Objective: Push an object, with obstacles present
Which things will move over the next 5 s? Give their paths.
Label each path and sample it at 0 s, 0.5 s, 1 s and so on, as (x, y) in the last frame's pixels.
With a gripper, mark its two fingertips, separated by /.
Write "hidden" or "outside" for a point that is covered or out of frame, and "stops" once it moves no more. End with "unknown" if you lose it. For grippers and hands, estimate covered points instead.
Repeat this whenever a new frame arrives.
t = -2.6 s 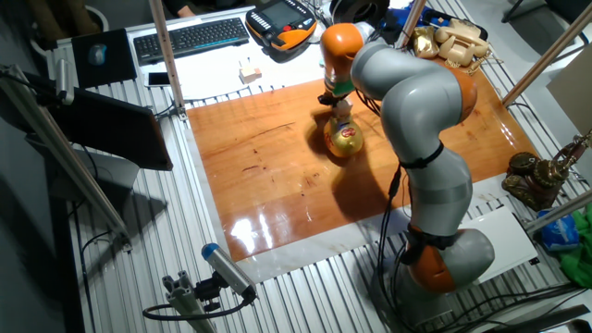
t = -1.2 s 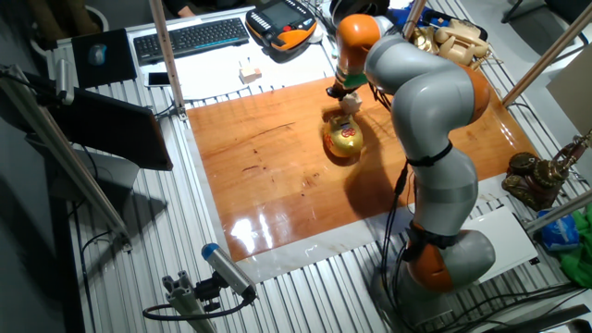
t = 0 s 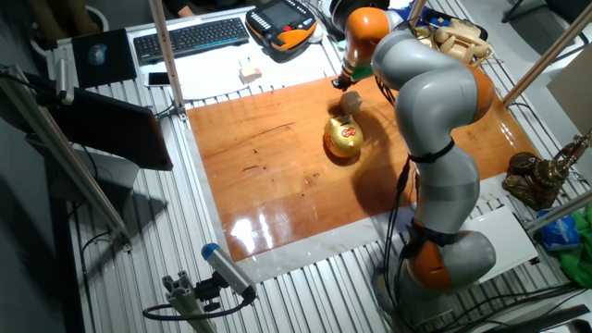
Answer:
small wooden block: (351, 103) (351, 103) (351, 103) (351, 103) (355, 105) (358, 109) (361, 113) (365, 117) (368, 121) (370, 124) (372, 127)
gripper: (342, 89)/(342, 89) (344, 87)/(344, 87) (344, 88)/(344, 88) (344, 93)/(344, 93) (346, 98)/(346, 98) (348, 104)/(348, 104) (350, 106)/(350, 106) (353, 111)/(353, 111) (357, 114)/(357, 114) (361, 116)/(361, 116) (364, 117)/(364, 117)

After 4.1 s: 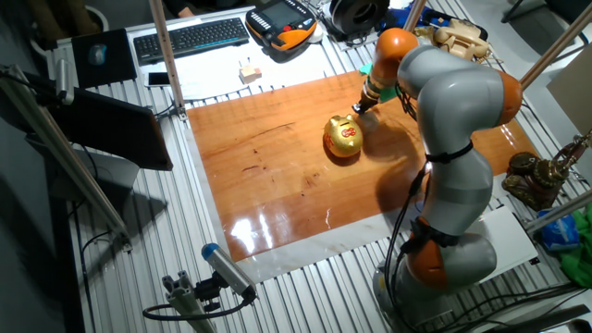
gripper: (358, 114)/(358, 114) (362, 117)/(362, 117) (365, 118)/(365, 118) (367, 117)/(367, 117) (369, 117)/(369, 117) (366, 112)/(366, 112) (360, 99)/(360, 99) (356, 94)/(356, 94) stops

